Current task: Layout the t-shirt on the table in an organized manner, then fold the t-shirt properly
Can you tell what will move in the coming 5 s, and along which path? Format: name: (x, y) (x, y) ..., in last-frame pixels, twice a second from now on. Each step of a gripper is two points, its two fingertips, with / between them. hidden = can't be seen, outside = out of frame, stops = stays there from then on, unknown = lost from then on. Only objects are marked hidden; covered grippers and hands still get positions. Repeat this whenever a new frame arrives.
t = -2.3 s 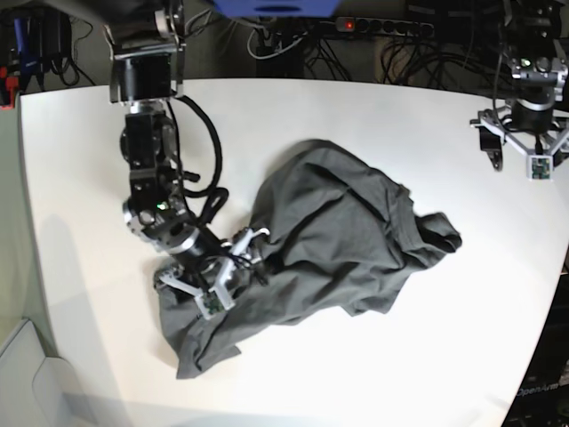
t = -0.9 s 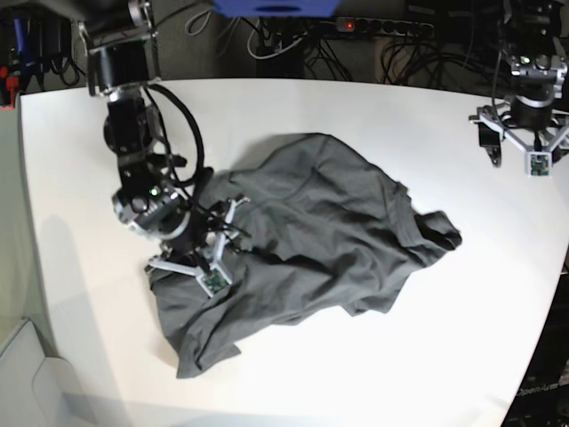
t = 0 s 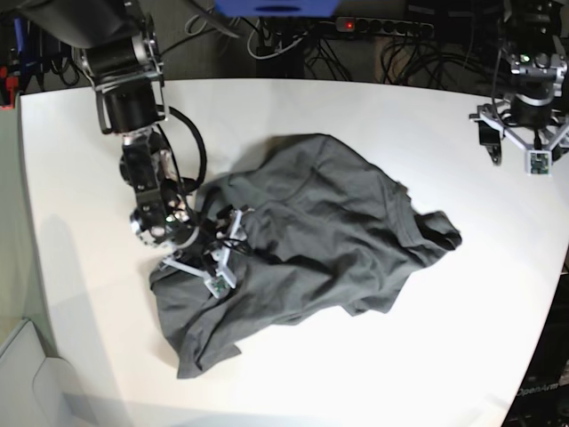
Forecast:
dark grey t-shirt: (300, 246) (300, 248) (277, 257) (254, 257) (244, 251) (244, 251) (244, 251) (250, 247) (285, 224) (292, 215) (292, 214)
robot's left gripper: (543, 164)/(498, 162) (543, 166)/(498, 164) (543, 168)/(499, 165) (539, 167)/(495, 166) (499, 189)/(453, 189) (409, 207)/(371, 216) (363, 213)/(326, 221) (383, 198)/(382, 198) (465, 170)/(463, 171) (462, 129)/(449, 127) (520, 173)/(494, 167)
robot's right gripper: (246, 249)/(224, 263) (215, 273)/(212, 275) (96, 326)/(92, 326) (18, 292)/(15, 291) (31, 255)/(11, 243) (43, 237)/(19, 227) (47, 217)/(22, 208) (47, 219)/(23, 210) (88, 233)/(62, 227) (135, 238)/(108, 235) (136, 235)/(109, 232)

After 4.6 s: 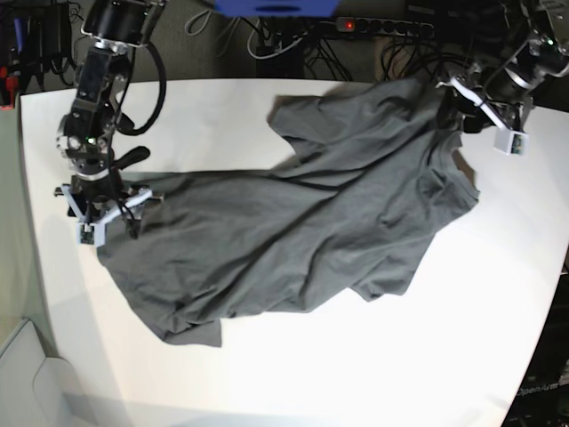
dark grey t-shirt: (292, 214) (292, 213) (293, 213) (293, 212) (293, 212) (293, 212) (301, 214) (316, 225) (316, 227) (317, 227) (322, 230)
robot's left gripper: (463, 129)/(440, 123) (518, 204)/(493, 199) (417, 302)/(394, 295) (415, 302)/(392, 301) (409, 292)/(387, 293) (391, 278)/(390, 278) (427, 336)/(426, 336) (453, 376)/(452, 376) (478, 374)/(452, 372) (484, 260)/(453, 258) (454, 173)/(424, 173)
robot's right gripper: (137, 237)/(109, 235) (141, 227)/(114, 224) (140, 214)/(113, 212) (141, 218)/(113, 216) (141, 218)/(113, 215) (141, 218)/(113, 215) (141, 217)/(114, 215) (141, 215)/(114, 213) (142, 208)/(115, 205) (140, 214)/(110, 217) (146, 217)/(116, 224)

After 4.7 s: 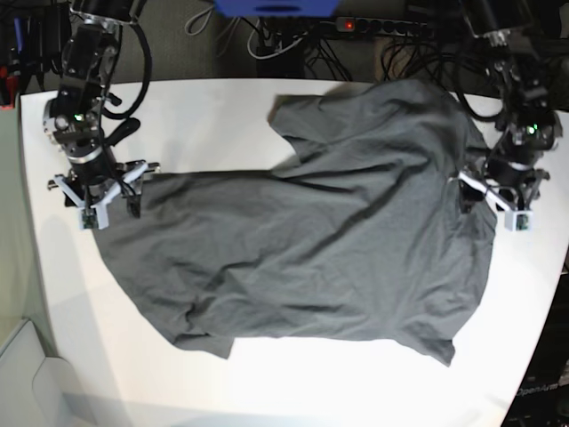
dark grey t-shirt: (317, 227) (326, 232) (334, 237) (337, 238) (339, 238) (341, 239) (358, 247) (358, 247) (352, 246) (318, 225) (302, 214)
robot's left gripper: (493, 208)/(462, 209) (437, 173)/(407, 173) (475, 206)/(448, 208) (508, 253)/(479, 253) (485, 211)/(456, 210) (485, 197)/(458, 199) (491, 195)/(464, 195) (493, 189)/(466, 190) (494, 190)/(466, 189) (493, 196)/(466, 184) (497, 206)/(470, 191)
robot's right gripper: (138, 216)/(109, 219) (146, 214)/(117, 221) (135, 187)/(107, 195) (137, 154)/(108, 166) (156, 135)/(129, 148) (158, 143)/(135, 154) (132, 216)/(130, 217) (140, 288)/(137, 289) (141, 194)/(139, 196) (82, 147)/(80, 148) (101, 124)/(87, 130)

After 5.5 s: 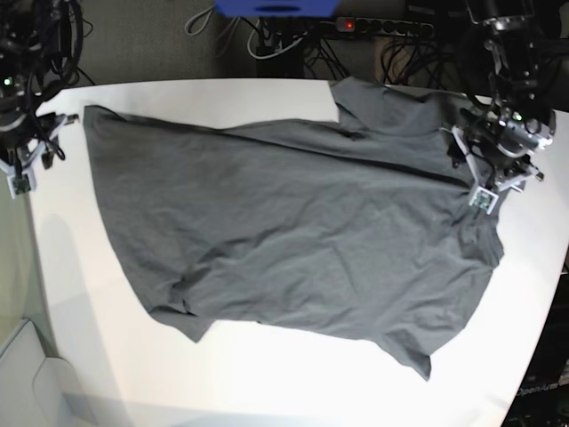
dark grey t-shirt: (301, 213) (302, 223) (305, 231) (319, 231) (332, 231) (347, 230) (367, 225) (387, 220) (399, 215) (402, 213) (377, 218)
robot's left gripper: (489, 179)/(460, 164) (465, 163)/(447, 156) (479, 212)/(469, 208) (516, 222)/(512, 220) (543, 232)/(525, 222) (477, 210)/(449, 197) (401, 200)/(374, 187) (469, 219)/(444, 206) (529, 231)/(501, 225) (549, 190)/(520, 188) (563, 112)/(536, 115)
robot's right gripper: (50, 165)/(29, 170) (74, 186)/(64, 190) (78, 185)/(67, 189) (87, 190)/(76, 194) (156, 234)/(150, 239) (213, 278)/(207, 282) (201, 238)/(196, 242) (273, 157)/(269, 163) (282, 164)/(278, 171) (308, 265)/(304, 272) (341, 306)/(337, 311)

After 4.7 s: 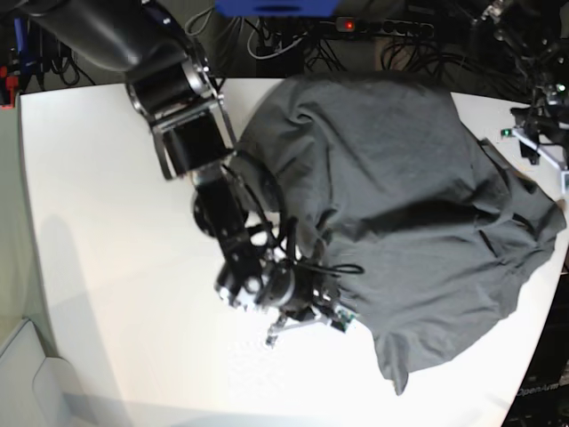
dark grey t-shirt: (402, 213) (360, 221) (319, 228) (277, 235) (272, 234) (269, 233) (274, 238) (328, 227) (375, 217) (376, 219) (379, 230)
robot's left gripper: (564, 154)/(535, 156) (558, 111)/(531, 114) (558, 125)/(531, 129) (516, 151)/(487, 153) (359, 208)/(328, 194) (266, 152)/(243, 131) (293, 170)/(290, 168) (470, 191)/(466, 190) (554, 223)/(551, 223) (482, 137)/(479, 136) (496, 160)/(493, 159)
robot's right gripper: (334, 294)/(330, 300) (345, 285)/(341, 289) (320, 252)/(315, 256) (179, 288)/(173, 288) (171, 286)/(165, 288) (135, 299)/(128, 301) (131, 300)/(124, 302) (152, 300)/(146, 302) (256, 270)/(250, 275) (291, 303)/(286, 307) (250, 287)/(244, 289)

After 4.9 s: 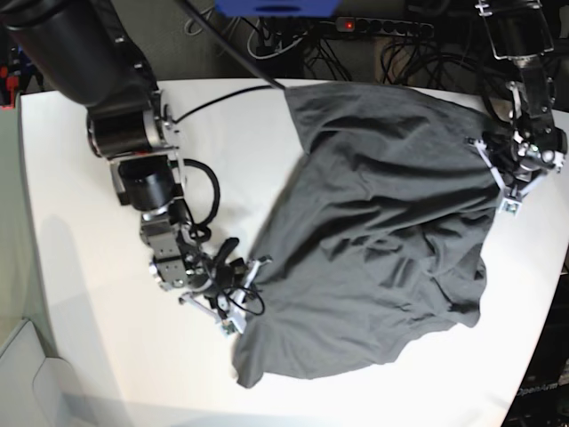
dark grey t-shirt: (380, 228) (373, 240) (370, 246) (370, 246) (370, 246) (368, 247) (353, 233) (331, 210) (326, 205) (324, 203) (328, 211)
robot's left gripper: (492, 155)/(489, 154) (505, 185)/(503, 184) (505, 232)/(502, 231) (533, 243)/(529, 242) (488, 169)/(485, 168) (480, 184)/(477, 184) (489, 207)/(486, 206) (504, 234)/(501, 233) (499, 202)/(496, 201) (431, 171)/(428, 170) (464, 167)/(461, 166)
robot's right gripper: (258, 294)/(252, 297) (225, 272)/(220, 273) (221, 211)/(216, 215) (216, 264)/(211, 269) (260, 318)/(255, 322) (287, 262)/(283, 266) (262, 224)/(258, 229) (262, 160)/(258, 167) (215, 249)/(209, 254) (219, 285)/(214, 290) (219, 270)/(215, 274)

